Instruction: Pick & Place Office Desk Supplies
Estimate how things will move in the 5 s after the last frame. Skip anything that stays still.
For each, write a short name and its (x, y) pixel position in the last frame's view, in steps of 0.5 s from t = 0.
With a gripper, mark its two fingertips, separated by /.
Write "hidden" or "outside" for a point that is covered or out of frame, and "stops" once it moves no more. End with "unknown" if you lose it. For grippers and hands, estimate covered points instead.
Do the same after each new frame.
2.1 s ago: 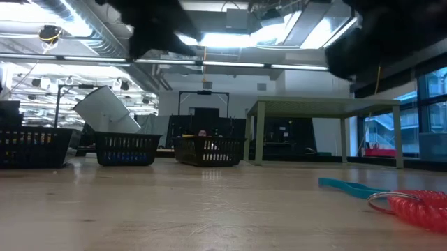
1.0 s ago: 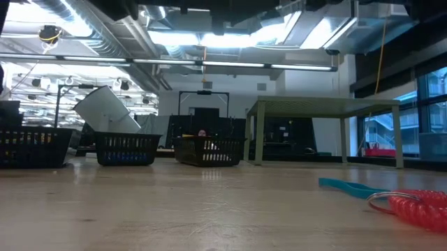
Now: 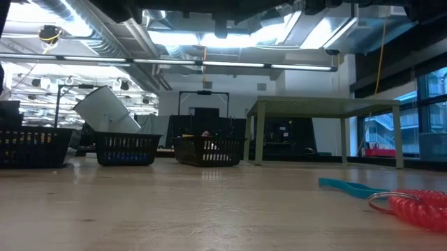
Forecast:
small black clip: (221, 28) (216, 37) (177, 71) (100, 93) (54, 104) hidden hidden hidden hidden hidden hidden
robot's left gripper: outside (281, 13)/(281, 13) (225, 84)/(226, 84) (73, 99)/(73, 99) (43, 105)/(44, 105) (33, 113)/(35, 115) (22, 113)/(26, 117) (69, 97)/(75, 96) (170, 48)/(176, 36) (185, 41)/(190, 29) (185, 41)/(190, 29)
robot's right gripper: outside outside (316, 17)/(302, 36) (317, 23)/(304, 40) (319, 29)/(306, 45) (335, 26)/(316, 47) (340, 33)/(320, 56) (359, 97)/(328, 110) (353, 173)/(316, 167) (344, 166)/(307, 162) (339, 191)/(306, 182)

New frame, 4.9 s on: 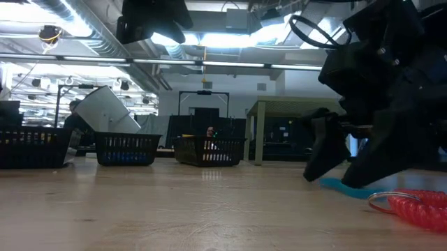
teal rubber band: (355, 189) (355, 190) (351, 188) (353, 188) (353, 188) (336, 187) (328, 187) (328, 188) (325, 169) (279, 71) (276, 22)
robot's left gripper: (185, 41)/(190, 29) (186, 42)/(191, 30) (187, 42)/(192, 31) (193, 45)/(198, 35) (193, 46)/(198, 34) (193, 45)/(199, 34) (194, 45)/(200, 33) (194, 45)/(200, 33) (197, 42)/(202, 30) (222, 18)/outside outside
robot's right gripper: (341, 188)/(306, 179) (337, 192)/(327, 190) (328, 172)/(327, 172) (332, 147)/(329, 147) (368, 168)/(329, 163) (368, 183)/(311, 170) (350, 196)/(297, 184) (347, 197)/(333, 195) (338, 166)/(337, 166) (280, 75)/(280, 75) (273, 11)/(273, 11)

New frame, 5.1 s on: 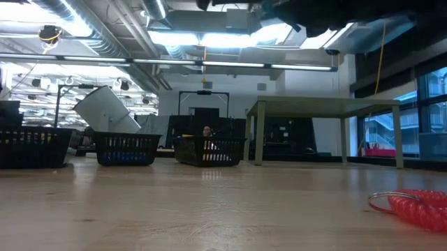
teal rubber band: (278, 15) (288, 14) (289, 13) (288, 13) (288, 12) (275, 14) (248, 64) (112, 105) (39, 110) (30, 111) hidden
robot's left gripper: outside (260, 1)/outside outside outside outside (262, 2)/(262, 2) (245, 34)/(245, 33) (116, 93)/(116, 93) (38, 104)/(38, 104) (33, 98)/(34, 100) (35, 96)/(41, 102)
robot's right gripper: (273, 9)/(273, 9) outside outside outside outside outside/(280, 17) (304, 16)/(291, 34) (326, 29)/(307, 52) (384, 7)/(341, 46) (415, 66)/(360, 97) outside/(379, 106)

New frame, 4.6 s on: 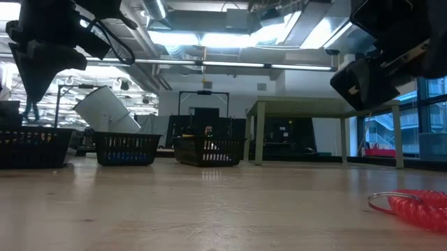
red coil keychain: (418, 208) (418, 208) (416, 207) (411, 205) (406, 202) hidden hidden hidden (279, 1) (276, 1) (262, 13)
robot's left gripper: (33, 97)/(35, 100) (39, 95)/(45, 102) (59, 98)/(66, 104) (63, 100)/(70, 105) (68, 102)/(75, 106) (127, 66)/(136, 65) (194, 18)/(203, 13) outside outside outside outside
robot's right gripper: (426, 68)/(365, 101) outside/(384, 110) outside/(379, 149) (441, 192)/(345, 188) (373, 201)/(361, 199) (323, 103)/(322, 103) outside outside outside outside outside

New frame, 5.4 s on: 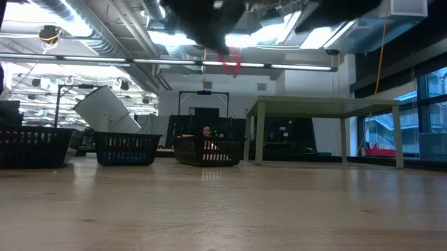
red coil keychain: (230, 60) (165, 114) (146, 130) (129, 143) (124, 144) stops
black plastic basket: (209, 151) (209, 151) (209, 151) (209, 151) (209, 151) (209, 151) (209, 151) (209, 151) (209, 151) (209, 151) (218, 148)
robot's left gripper: (227, 51)/(228, 51) (167, 108)/(168, 108) (143, 108)/(144, 109) (140, 106)/(145, 109) (153, 89)/(156, 91) (149, 50)/(151, 51) (148, 43)/(151, 42) (196, 85)/(201, 85) (204, 135)/(208, 140) (210, 146)/(211, 147) (211, 145)/(211, 146)
robot's right gripper: (294, 25)/(293, 28) (312, 55)/(313, 56) (309, 53)/(313, 52) (309, 53)/(313, 52) (321, 61)/(314, 60) (334, 76)/(322, 76) (333, 79)/(319, 83) stops

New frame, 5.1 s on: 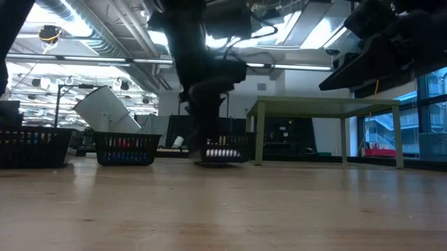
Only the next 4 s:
black plastic basket: (221, 148) (262, 144) (303, 140) (314, 155) (314, 155) (314, 155) (314, 155) (315, 106) (316, 57)
robot's left gripper: (215, 142)/(215, 142) (260, 120)/(260, 120) (295, 136)/(296, 136) (301, 125)/(306, 124) (265, 68)/(271, 60) (254, 7)/outside (251, 1)/outside (251, 2)/outside (244, 9)/outside
robot's right gripper: (331, 81)/(319, 86) (334, 77)/(321, 85) (382, 55)/(352, 74) (376, 71)/(350, 86) (338, 111)/(319, 116) (331, 156)/(318, 155) (330, 156)/(329, 155) (334, 134)/(334, 134) (337, 16)/(336, 17)

